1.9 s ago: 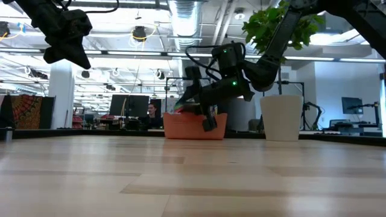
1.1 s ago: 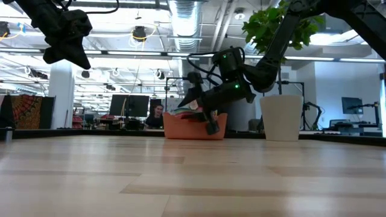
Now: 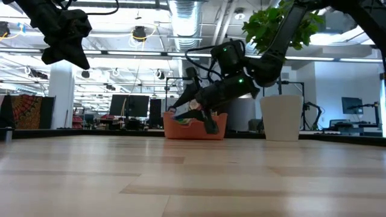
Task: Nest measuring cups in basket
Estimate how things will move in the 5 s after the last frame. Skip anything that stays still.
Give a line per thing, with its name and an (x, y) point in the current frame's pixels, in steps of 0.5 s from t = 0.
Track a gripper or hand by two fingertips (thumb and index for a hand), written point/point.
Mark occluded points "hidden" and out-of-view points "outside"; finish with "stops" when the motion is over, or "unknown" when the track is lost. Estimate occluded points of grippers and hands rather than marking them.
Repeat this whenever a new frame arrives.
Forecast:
robot's left gripper: (88, 65)/(88, 65) (93, 62)/(93, 62) (127, 14)/(127, 14) (121, 18)/(121, 18) outside (105, 1)/(105, 1) (114, 26)/(114, 26) (116, 61)/(116, 61) (124, 58)/(124, 58) (120, 36)/(120, 36) (120, 25)/(120, 25)
robot's right gripper: (170, 105)/(172, 117) (187, 89)/(192, 100) (194, 1)/(195, 6) outside outside outside outside (274, 17)/(274, 18) (273, 20)/(273, 20) (281, 7)/(281, 7) outside

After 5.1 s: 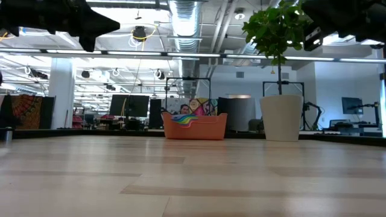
robot's left gripper: (118, 25)/(118, 25) (114, 28)/(114, 28) (102, 32)/(102, 32) (100, 35)/(100, 35) (102, 42)/(102, 42) (102, 45)/(102, 45) (99, 47)/(99, 47) (97, 54)/(97, 54) (96, 57)/(96, 57) (93, 47)/(93, 47) (93, 58)/(93, 58)
robot's right gripper: (302, 1)/(302, 2) (302, 23)/(302, 23) (319, 15)/(318, 15) (315, 22)/(314, 22) (314, 21)/(314, 21) (314, 23)/(314, 23) (314, 32)/(314, 33) (314, 35)/(314, 36) (314, 36)/(313, 37) (315, 45)/(312, 47) (314, 46)/(313, 47)

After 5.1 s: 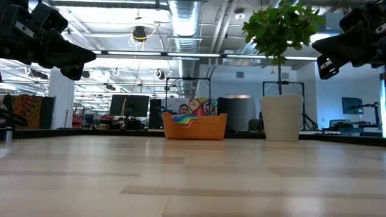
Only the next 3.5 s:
passerby's hand: outside (330, 80)/(329, 86) (290, 81)/(288, 87) (222, 80)/(221, 85) (156, 77)/(154, 82) (84, 80)/(82, 84) (31, 74)/(29, 77) outside

